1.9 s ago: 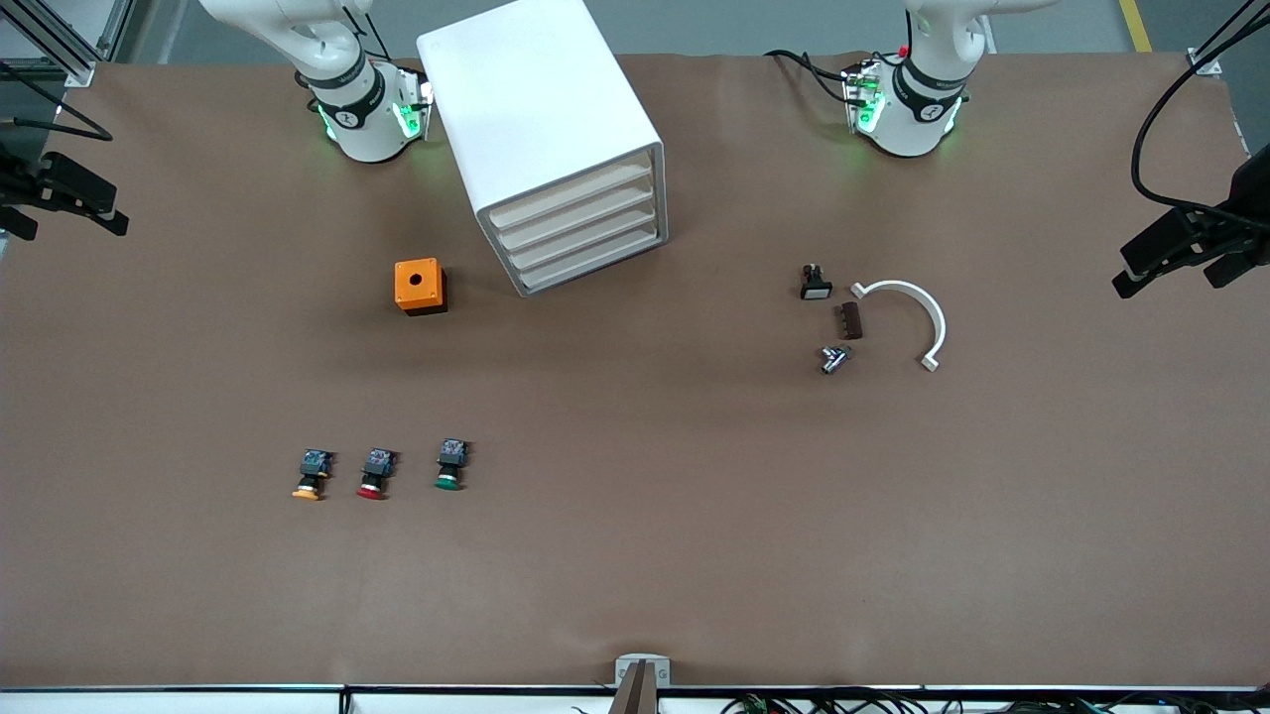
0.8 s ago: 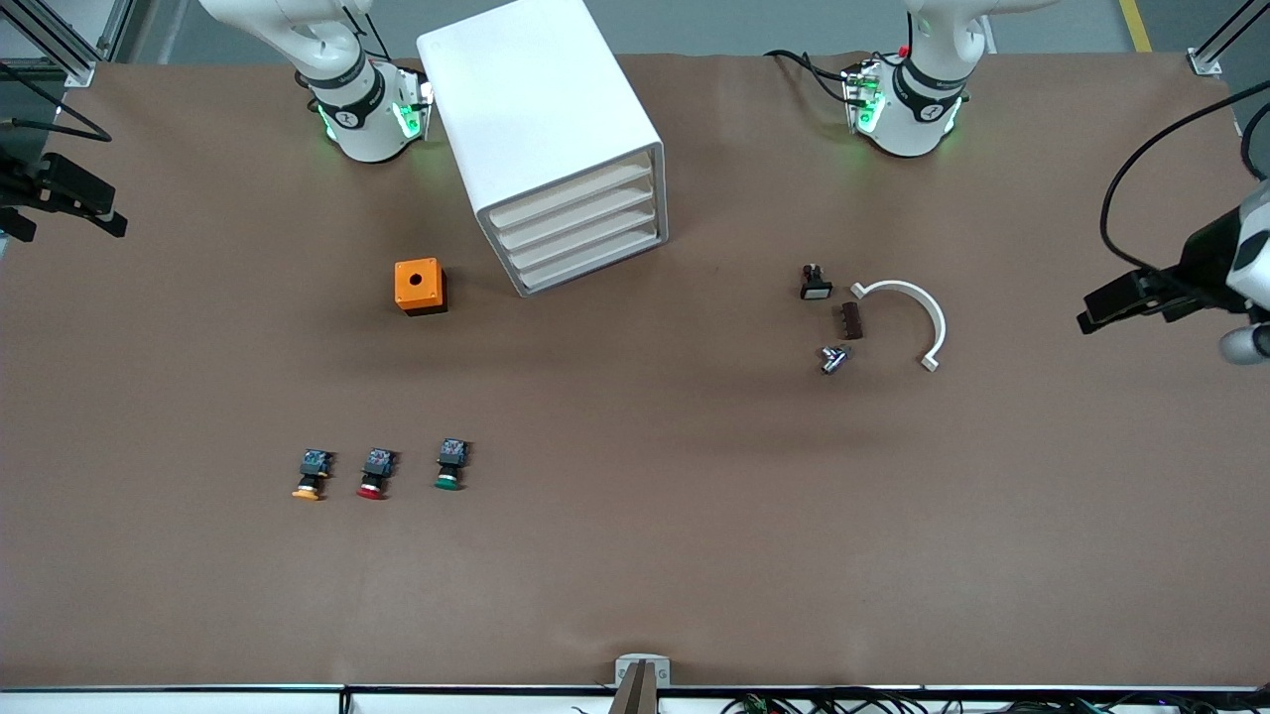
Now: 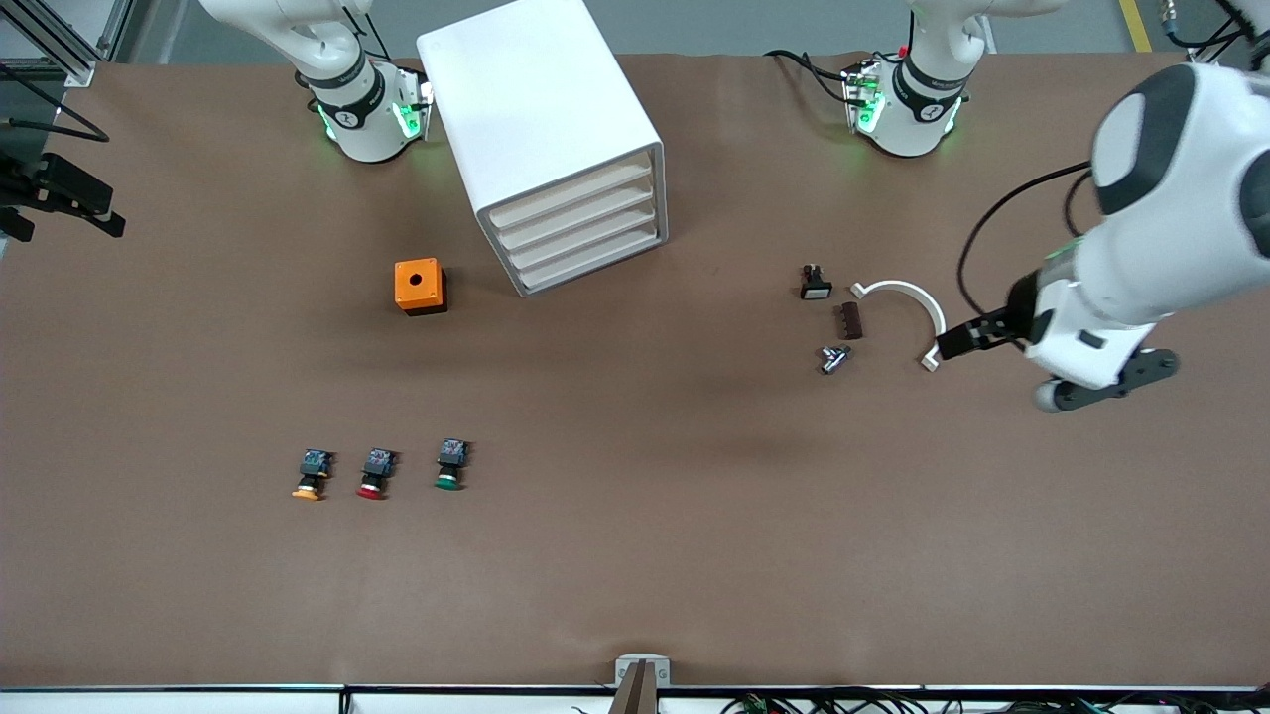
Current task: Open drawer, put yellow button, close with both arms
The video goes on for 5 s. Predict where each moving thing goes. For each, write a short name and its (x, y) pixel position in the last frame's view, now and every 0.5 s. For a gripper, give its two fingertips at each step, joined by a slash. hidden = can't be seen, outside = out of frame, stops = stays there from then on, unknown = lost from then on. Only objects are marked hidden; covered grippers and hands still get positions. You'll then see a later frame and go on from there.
white drawer: (540, 117) (540, 117) (540, 117) (540, 117) (540, 117) (540, 117) (540, 117) (540, 117) (540, 117) (547, 131) (571, 184)
robot's left gripper: (943, 351)/(1009, 329) (830, 317)/(885, 280) (740, 303)/(774, 246) (696, 297)/(712, 239) (662, 280)/(666, 232) (619, 231)/(618, 201) (612, 212)/(611, 190) (600, 183)/(597, 167) (599, 171)/(598, 167) (604, 179)/(603, 175) (628, 224)/(627, 220)
robot's right gripper: (34, 233)/(119, 229) (30, 233)/(114, 229) (22, 231)/(106, 230) (17, 231)/(101, 230) (60, 286)/(136, 287) (100, 341)/(170, 346) (198, 397)/(260, 406) (244, 444)/(300, 453) (272, 468)/(324, 476) (281, 466)/(331, 474) (303, 470)/(325, 475)

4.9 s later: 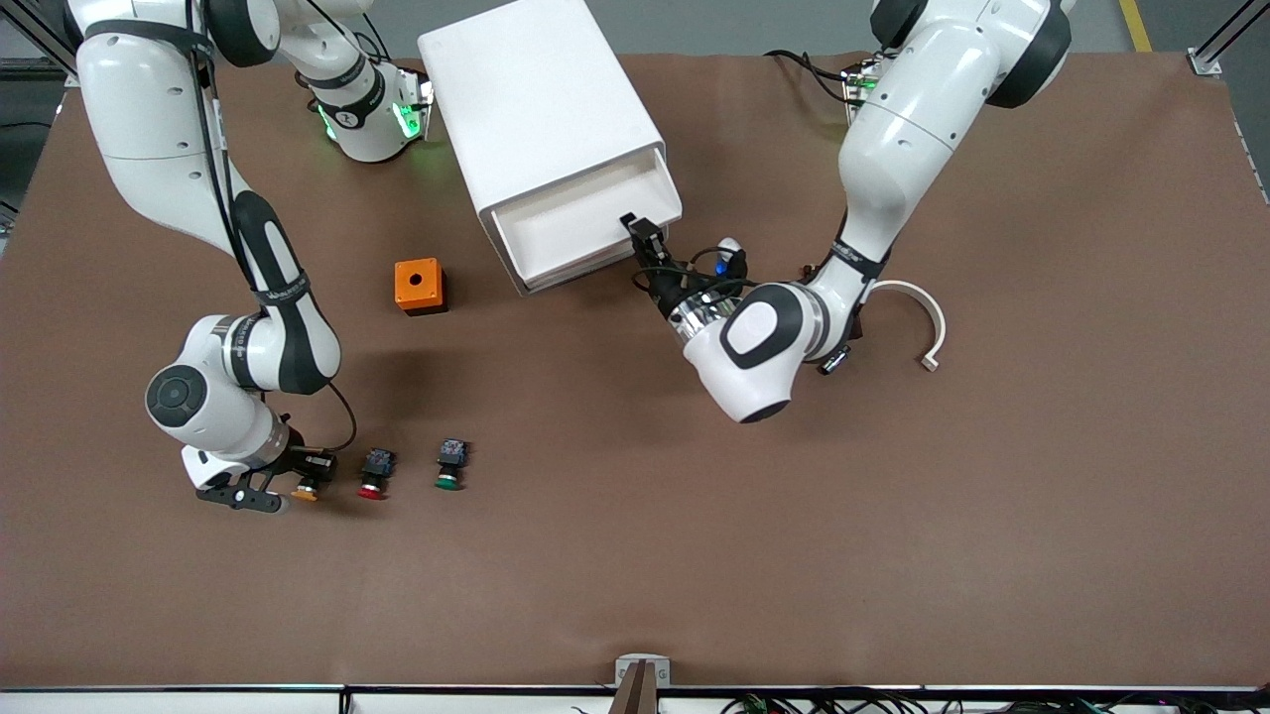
yellow push button: (312, 474) (312, 465) (348, 373) (438, 293) (564, 237) (604, 253) (614, 246) stops
white drawer: (569, 180) (582, 208) stops
robot's left gripper: (625, 219)/(624, 215) (649, 252)/(648, 247) (658, 269)/(656, 251) (667, 307)/(687, 262) (729, 358)/(762, 306) (768, 406)/(803, 356) (741, 414)/(783, 369) (738, 400)/(785, 359) (704, 375)/(752, 336) (666, 361)/(718, 328) (631, 337)/(685, 310)
robot's right gripper: (302, 470)/(325, 475) (299, 462)/(322, 467) (311, 373)/(334, 388) (465, 255)/(485, 276) (570, 223)/(586, 244) (606, 242)/(619, 263) (616, 230)/(630, 257) (563, 234)/(601, 279) (335, 294)/(399, 317) (131, 308)/(204, 308) (80, 285)/(155, 289)

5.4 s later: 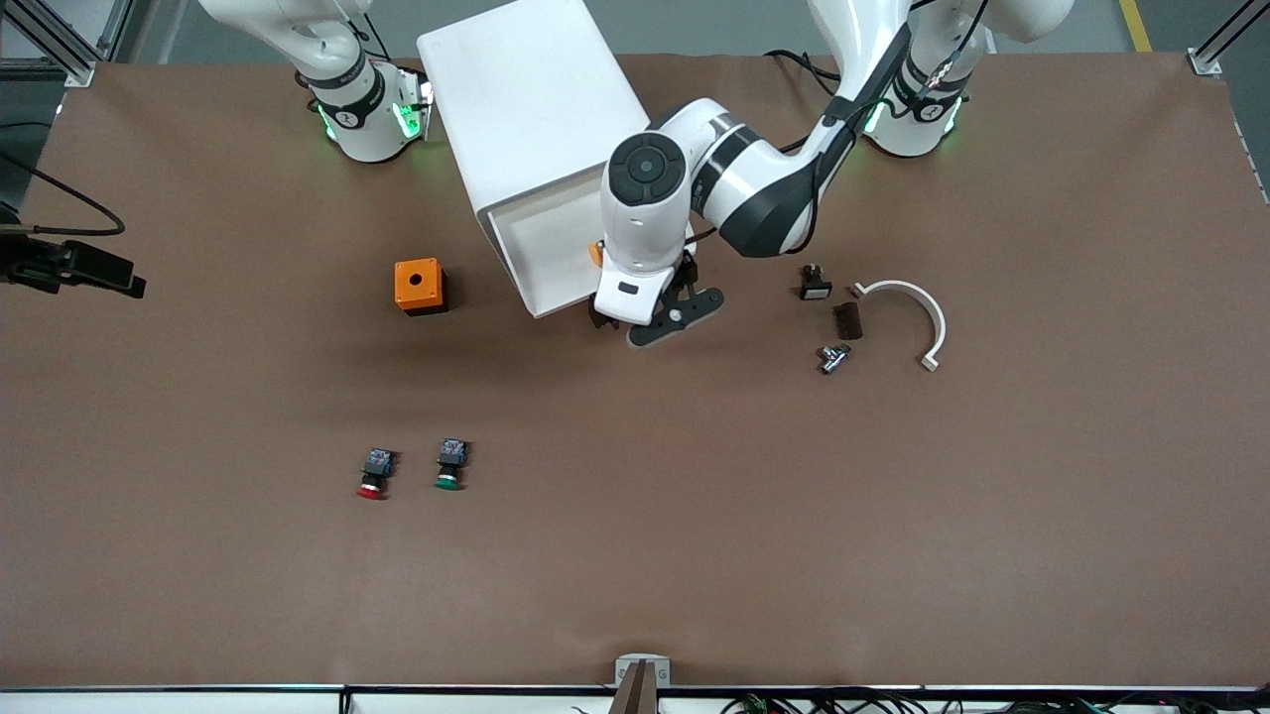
white drawer: (583, 212) (577, 201) (562, 170) (549, 139) (543, 123) stops
robot's left gripper: (615, 323)/(668, 297) (590, 296)/(643, 272) (568, 273)/(619, 247) (552, 256)/(601, 228) (544, 241)/(591, 212) (540, 234)/(586, 203) (553, 253)/(598, 222) (599, 307)/(649, 274) (742, 290)/(804, 261) (918, 252)/(988, 229) (1052, 227)/(1125, 212)
robot's right gripper: (61, 284)/(139, 289) (37, 274)/(115, 281) (10, 245)/(92, 251) (27, 230)/(110, 232) (37, 220)/(121, 220) (32, 213)/(116, 215) (32, 214)/(116, 216) (28, 222)/(113, 223) (30, 223)/(115, 223) (32, 223)/(117, 223) (44, 225)/(129, 223)

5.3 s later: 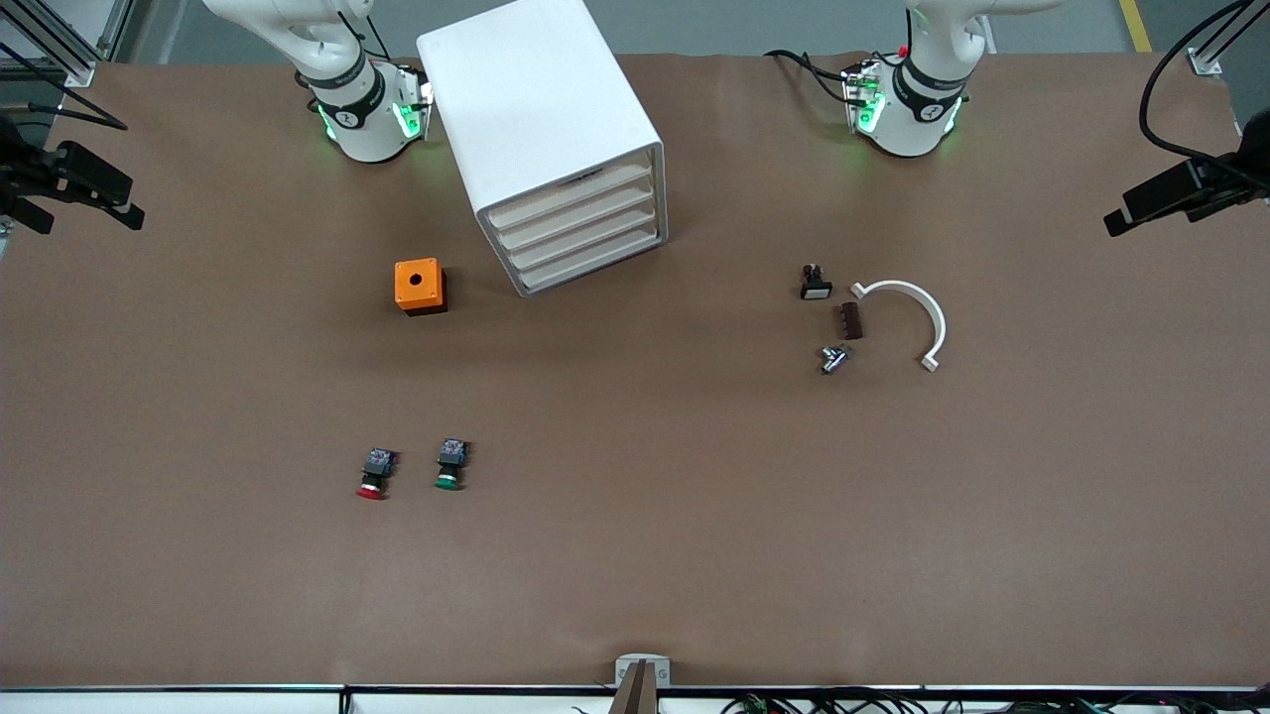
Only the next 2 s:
robot's left gripper: (1108, 229)/(1180, 215) (1102, 249)/(1175, 238) (1090, 229)/(1164, 219) (1093, 245)/(1172, 236) (1103, 250)/(1184, 242)

